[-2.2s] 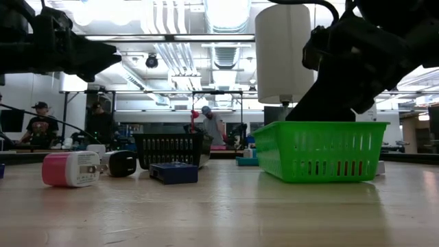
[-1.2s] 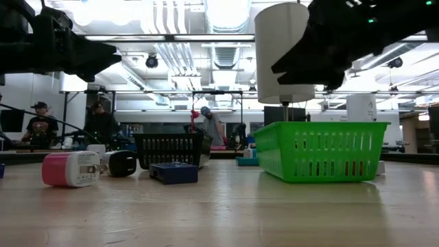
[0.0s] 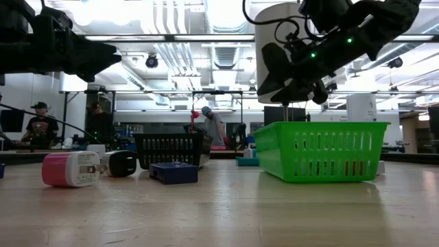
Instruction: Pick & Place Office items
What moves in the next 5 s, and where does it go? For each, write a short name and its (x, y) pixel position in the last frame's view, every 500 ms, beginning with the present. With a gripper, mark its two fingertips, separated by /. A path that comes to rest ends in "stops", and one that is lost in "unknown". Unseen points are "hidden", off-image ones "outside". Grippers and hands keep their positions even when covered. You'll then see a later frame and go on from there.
robot's right gripper: (258, 94)/(270, 100) (247, 118)/(260, 121) (238, 129)/(251, 129) (236, 143)/(250, 142) (239, 143)/(253, 140) (246, 148)/(259, 145) (247, 153)/(260, 152) (246, 155)/(260, 154) (247, 156)/(259, 155) (248, 156)/(259, 155) (245, 153)/(256, 152)

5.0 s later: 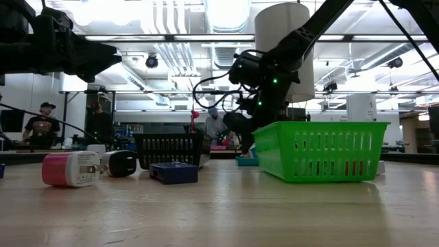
blue and white USB charger: (252, 152) (245, 146) (237, 132) (246, 99) (271, 61) (309, 78) (309, 100) (312, 111) (313, 131) (313, 154) (313, 165)
robot's right gripper: (245, 153)/(256, 152) (238, 146)/(249, 146) (228, 131)/(238, 130) (236, 97)/(246, 98) (266, 54)/(274, 60) (308, 62)/(306, 72) (309, 97)/(299, 103) (317, 105)/(304, 111) (318, 106)/(304, 113) (316, 101)/(299, 110) (283, 72)/(277, 83)

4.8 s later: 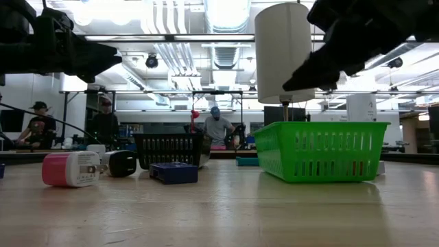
robot's right gripper: (293, 78)/(284, 89) (261, 65)/(261, 76) (240, 57)/(237, 66) (236, 60)/(236, 65) (211, 86)/(222, 91) (209, 109)/(222, 110) (196, 129)/(210, 130) (194, 111)/(207, 115) (197, 122)/(211, 127) (199, 131)/(212, 134) (178, 116)/(190, 122)

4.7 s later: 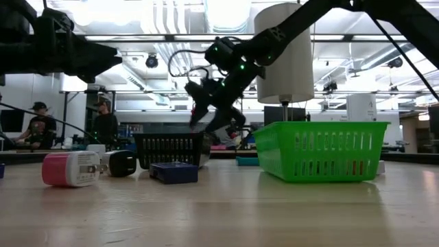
robot's left gripper: (122, 61)/(117, 53) (122, 61)/(117, 53) (122, 61)/(117, 53) (122, 61)/(117, 54) (122, 61)/(117, 54) (122, 61)/(117, 54) (122, 61)/(117, 54) (123, 64)/(119, 55) (133, 58)/(133, 49) (171, 74)/(179, 68) (189, 105)/(196, 100)
robot's right gripper: (189, 126)/(203, 132) (177, 105)/(188, 111) (217, 85)/(220, 93) (273, 63)/(272, 72) (275, 59)/(273, 70) stops

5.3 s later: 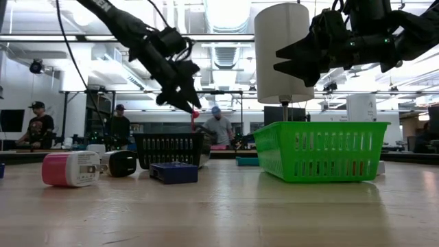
robot's left gripper: (193, 114)/(201, 110) (196, 135)/(204, 132) (197, 140)/(205, 137) (195, 148)/(203, 145) (198, 149)/(206, 146) (197, 154)/(206, 151) (195, 154)/(205, 150) (194, 154)/(201, 152) (195, 154)/(199, 152) (194, 147)/(198, 145) (212, 137)/(218, 131)

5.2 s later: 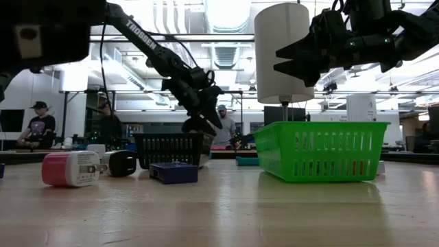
robot's left gripper: (216, 136)/(222, 129) (215, 130)/(221, 122) (202, 132)/(211, 127) (203, 145)/(212, 141) (201, 152)/(210, 149) (220, 138)/(226, 131) (226, 132)/(232, 125) (223, 136)/(230, 130) (234, 134)/(239, 126) (224, 87)/(227, 77) (230, 91)/(233, 81)

